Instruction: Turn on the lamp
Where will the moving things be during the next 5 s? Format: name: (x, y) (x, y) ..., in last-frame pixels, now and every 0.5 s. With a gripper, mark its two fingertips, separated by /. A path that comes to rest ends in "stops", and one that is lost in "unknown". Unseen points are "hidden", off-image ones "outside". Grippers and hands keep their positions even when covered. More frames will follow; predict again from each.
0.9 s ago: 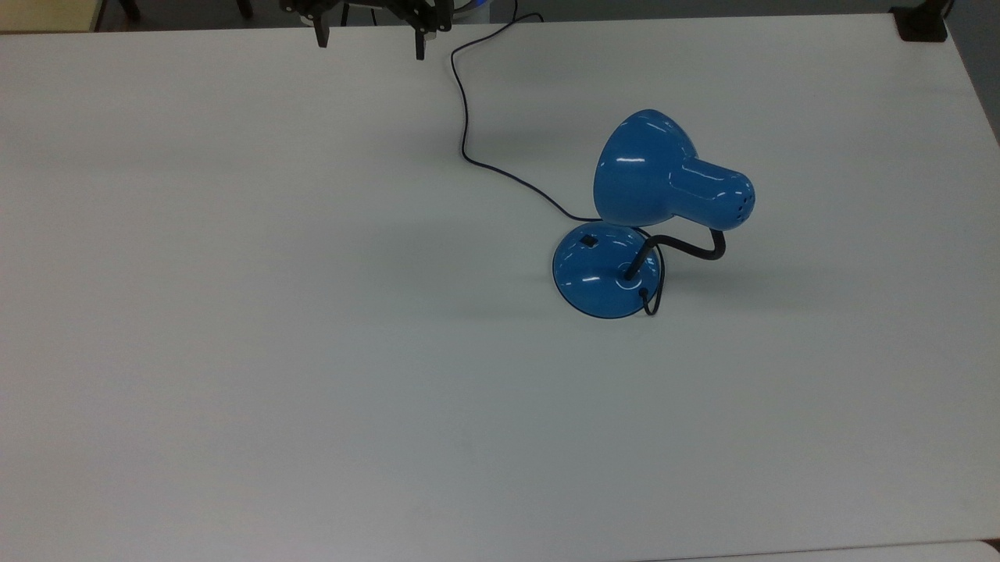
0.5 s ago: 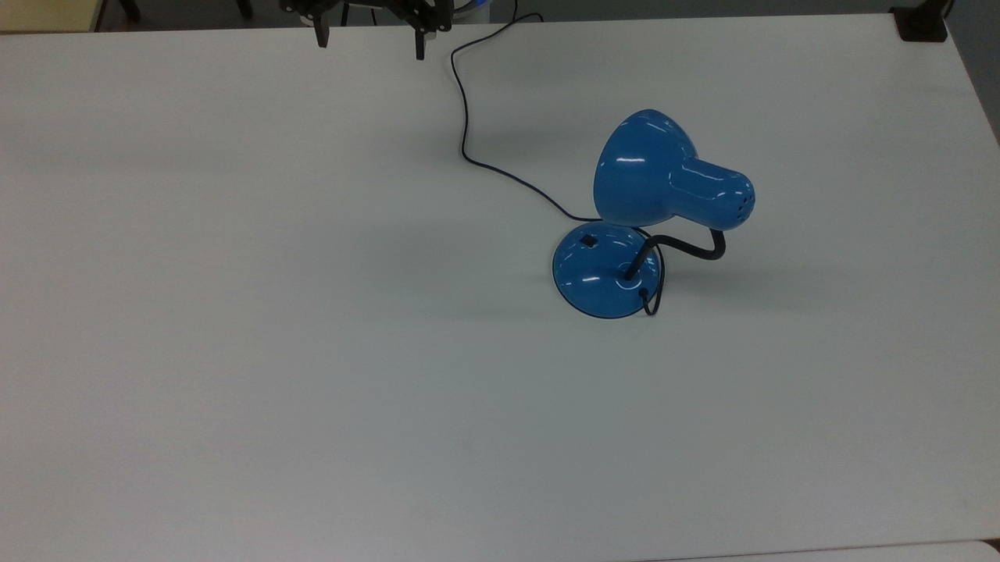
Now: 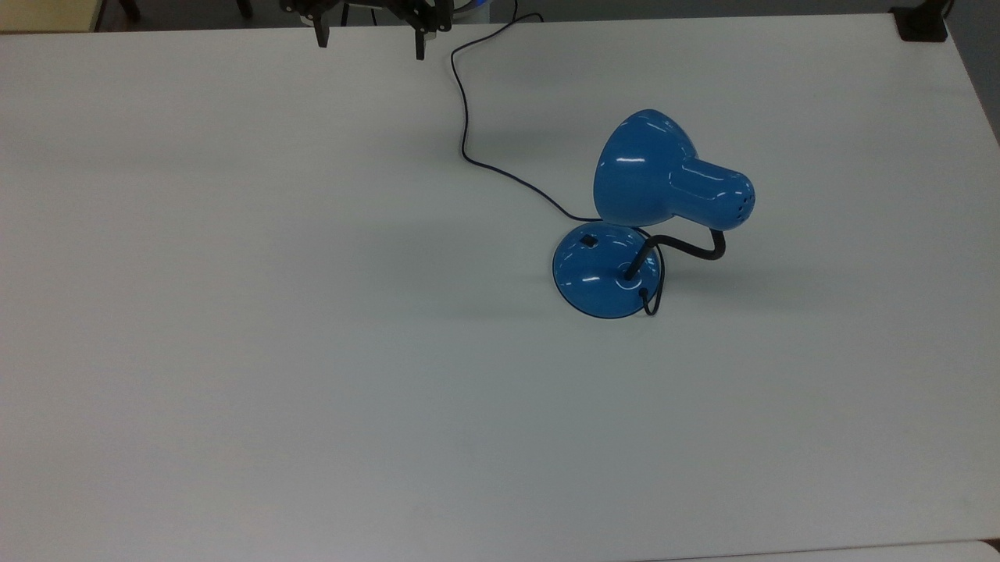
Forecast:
gripper: (330, 42)/(418, 56) (330, 42)/(418, 56) (334, 45)/(414, 57) (375, 58)/(378, 59) (405, 70)/(406, 71) (457, 115)/(457, 115) (509, 155)/(510, 154) (559, 208)/(559, 208) (576, 227)/(577, 227) (585, 239)/(586, 239) (589, 247)/(590, 247)

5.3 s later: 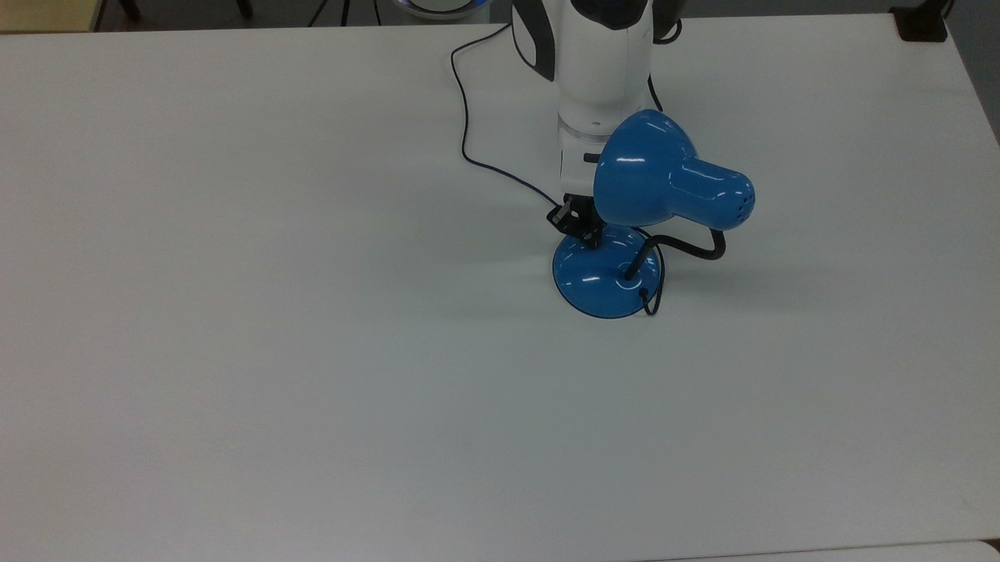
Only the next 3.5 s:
gripper: (590, 247)/(591, 247) (590, 247)/(591, 247) (591, 249)/(591, 249) (572, 248)/(572, 248) (496, 187)/(497, 186) (411, 102)/(415, 102) (367, 68)/(414, 71) (322, 49)/(411, 59)

